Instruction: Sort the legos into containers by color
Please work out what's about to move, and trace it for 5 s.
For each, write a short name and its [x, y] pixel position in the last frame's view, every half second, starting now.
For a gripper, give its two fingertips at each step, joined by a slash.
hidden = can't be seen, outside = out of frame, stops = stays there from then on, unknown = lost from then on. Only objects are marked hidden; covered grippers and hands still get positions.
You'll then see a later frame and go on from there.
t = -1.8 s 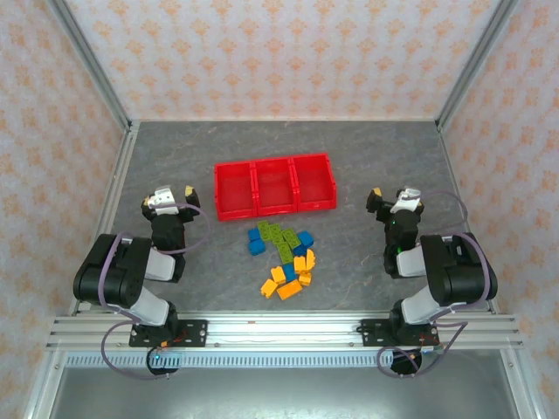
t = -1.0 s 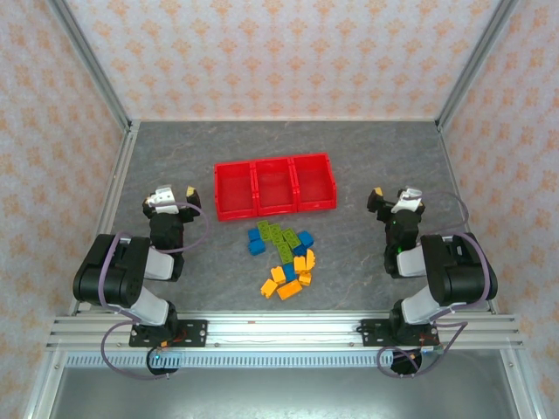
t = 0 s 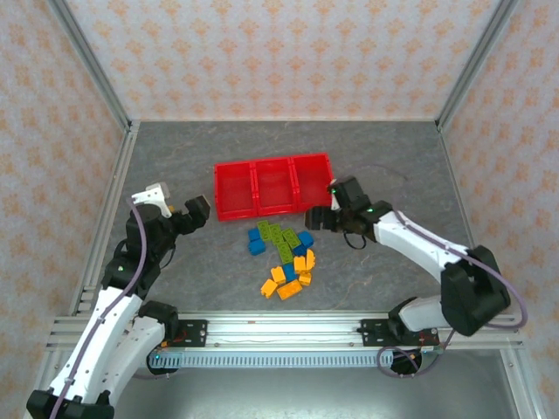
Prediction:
blue lego brick: [306, 238] hidden [314, 238] [314, 238] [315, 237] [315, 232] [313, 210] [311, 193] [313, 192] hidden [313, 191]
robot's left gripper: [173, 207]/[201, 198] [187, 214]/[214, 208] [185, 215]/[212, 210] [184, 215]/[211, 210] [184, 214]/[211, 210] [184, 215]/[211, 211] [182, 214]/[209, 210] [180, 213]/[207, 210] [169, 215]/[196, 208] [146, 220]/[173, 210] [141, 222]/[167, 214]
robot's right gripper: [311, 219]/[335, 221] [300, 238]/[322, 233] [305, 239]/[323, 235] [310, 232]/[326, 230] [311, 235]/[324, 233] [313, 230]/[321, 229] [308, 178]/[315, 177] [303, 180]/[323, 177] [272, 197]/[301, 193] [246, 234]/[270, 228] [239, 234]/[259, 227]

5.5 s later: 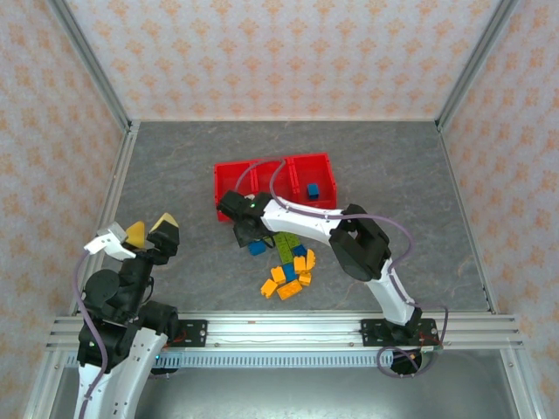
robot's left gripper: [142, 222]/[168, 215] [142, 222]/[168, 215] [142, 222]/[167, 214] [143, 222]/[169, 214] [157, 217]/[183, 210] [187, 217]/[212, 213] [201, 218]/[225, 217] [214, 217]/[240, 222] [235, 219]/[252, 245] [246, 236]/[256, 259] [255, 242]/[262, 261]
robot's right gripper: [247, 238]/[266, 230] [244, 240]/[260, 233] [243, 240]/[255, 234] [244, 234]/[252, 231] [272, 180]/[281, 177] [309, 170]/[318, 169] [301, 176]/[327, 173] [328, 182]/[361, 180] [344, 179]/[378, 180] [344, 183]/[378, 186] [343, 183]/[377, 186]

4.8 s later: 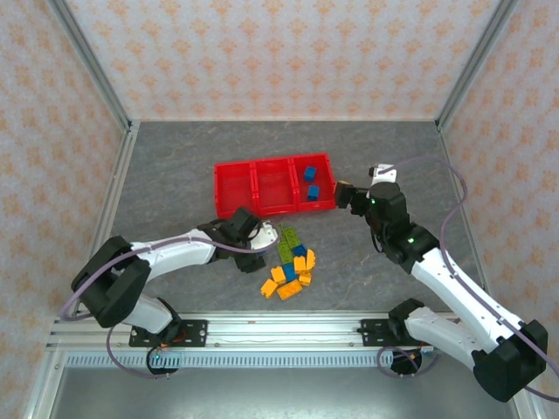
robot's left gripper: [252, 238]/[261, 260] [258, 247]/[262, 262] [260, 251]/[262, 259] [286, 206]/[289, 215] [310, 181]/[314, 189] [305, 163]/[322, 187] [252, 153]/[282, 169] [222, 209]/[251, 216] [215, 225]/[244, 230] [217, 227]/[246, 232] [210, 223]/[239, 227]
robot's right gripper: [344, 183]/[377, 186] [343, 184]/[376, 187] [344, 184]/[377, 188] [353, 182]/[386, 189] [365, 184]/[398, 194] [366, 189]/[400, 198] [339, 201]/[369, 208] [312, 246]/[334, 248] [305, 254]/[321, 255] [313, 249]/[324, 250] [314, 243]/[333, 244]

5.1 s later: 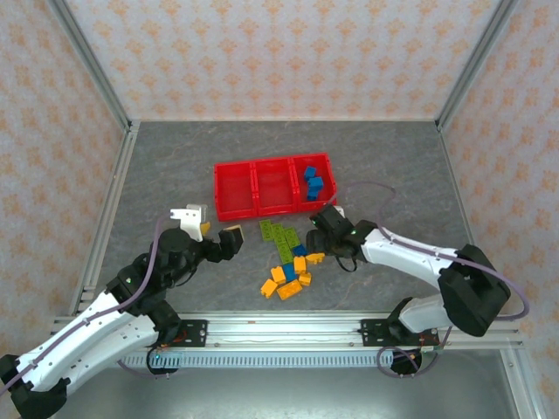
curved yellow lego brick: [315, 258] hidden hidden hidden hidden [303, 254] [283, 213] hidden hidden [273, 196] [273, 196]
robot's left gripper: [210, 223]/[239, 227] [203, 222]/[231, 226] [198, 221]/[227, 226] [200, 222]/[229, 227] [201, 222]/[231, 228] [199, 222]/[229, 227] [196, 221]/[226, 226] [190, 220]/[219, 225] [190, 220]/[219, 224] [193, 221]/[221, 226] [197, 222]/[226, 228]
robot's right gripper: [313, 242]/[334, 242] [308, 244]/[325, 220] [322, 273]/[326, 246] [315, 265]/[316, 241] [315, 265]/[315, 251] [315, 262]/[315, 256] [281, 215]/[284, 209] [263, 183]/[268, 180] [262, 181]/[267, 180] [261, 179]/[279, 176] [288, 187]/[319, 188]

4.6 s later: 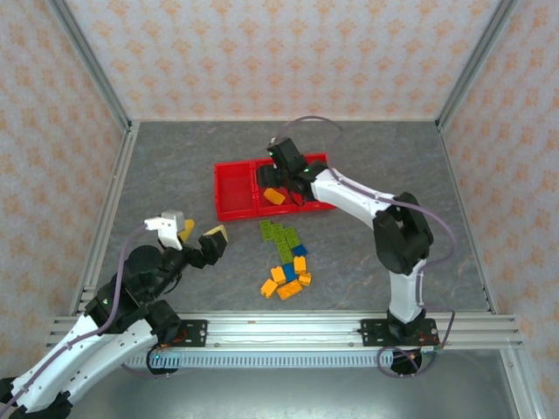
yellow lego brick: [300, 264] [300, 264] [300, 264] [300, 264] hidden hidden hidden hidden [274, 183] [279, 180] [279, 180]
robot's left gripper: [194, 221]/[223, 227] [198, 222]/[227, 228] [199, 223]/[228, 228] [199, 223]/[228, 229] [201, 223]/[229, 230] [201, 223]/[229, 229] [202, 223]/[230, 229] [202, 223]/[230, 229] [203, 223]/[231, 230] stops
robot's right gripper: [262, 176]/[282, 174] [296, 200]/[327, 203] [297, 251]/[321, 252] [294, 265]/[312, 264] [306, 260]/[318, 260] [308, 259]/[316, 258] [290, 202]/[297, 201] [266, 171]/[273, 170] [262, 177]/[280, 175] [265, 174]/[295, 172] [299, 232]/[326, 232]

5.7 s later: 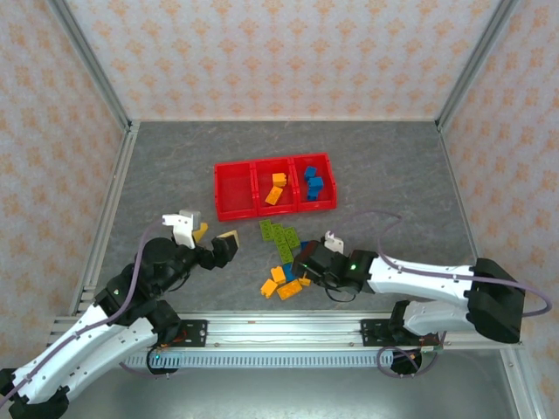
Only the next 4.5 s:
small yellow lego brick: [305, 279] hidden hidden hidden hidden hidden hidden [267, 183] stops
robot's right gripper: [299, 266]/[325, 275] [300, 272]/[320, 277] [309, 273]/[323, 275] [312, 272]/[323, 272] [305, 259]/[313, 259] [282, 179]/[289, 180] [259, 175]/[279, 174] [273, 178]/[303, 178] [297, 220]/[322, 221] [302, 242]/[321, 241]

